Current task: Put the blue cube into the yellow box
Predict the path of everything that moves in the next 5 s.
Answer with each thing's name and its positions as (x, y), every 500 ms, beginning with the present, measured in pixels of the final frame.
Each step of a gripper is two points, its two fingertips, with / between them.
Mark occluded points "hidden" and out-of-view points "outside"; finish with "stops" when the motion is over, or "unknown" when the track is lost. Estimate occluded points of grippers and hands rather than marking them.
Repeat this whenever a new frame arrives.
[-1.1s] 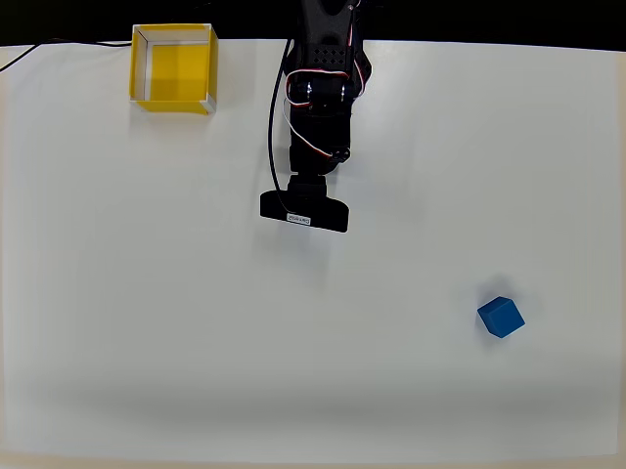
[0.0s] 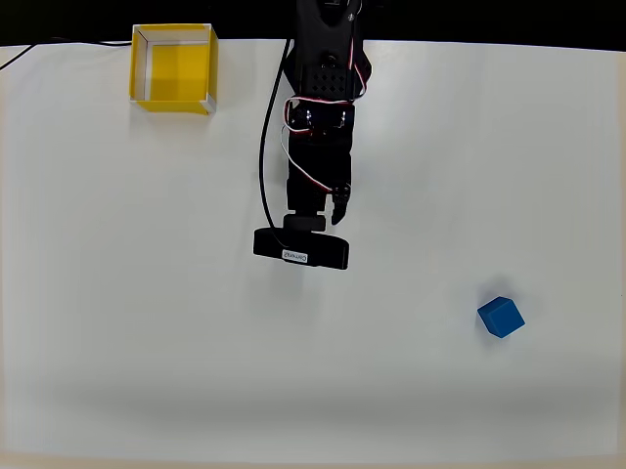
blue cube: (501, 317) (501, 317) (501, 317) (501, 317) (501, 317) (493, 324) (485, 331) (360, 346) (203, 255) (141, 126) (149, 72)
gripper: (312, 226)/(327, 227) (362, 324)/(409, 319) (432, 353)/(502, 327) (477, 357)/(542, 324) (497, 346)/(558, 313) (493, 342)/(523, 324) (473, 351)/(492, 337) (354, 382)/(382, 375) (178, 250)/(204, 264) (153, 95)/(166, 119) (153, 57)/(161, 82)

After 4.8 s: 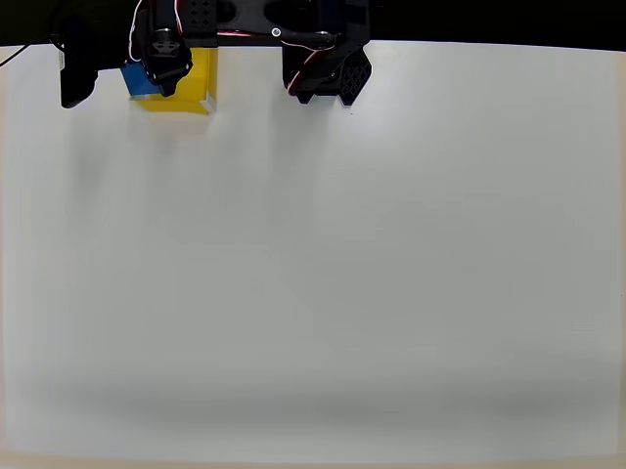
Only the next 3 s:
blue cube: (144, 75) (158, 66) (177, 69) (169, 75) stops
gripper: (153, 64)/(162, 89) (166, 58)/(172, 83) (189, 60)/(193, 85) (193, 53)/(200, 100) (187, 39)/(202, 91) (212, 154)/(248, 180) (312, 180)/(312, 180)

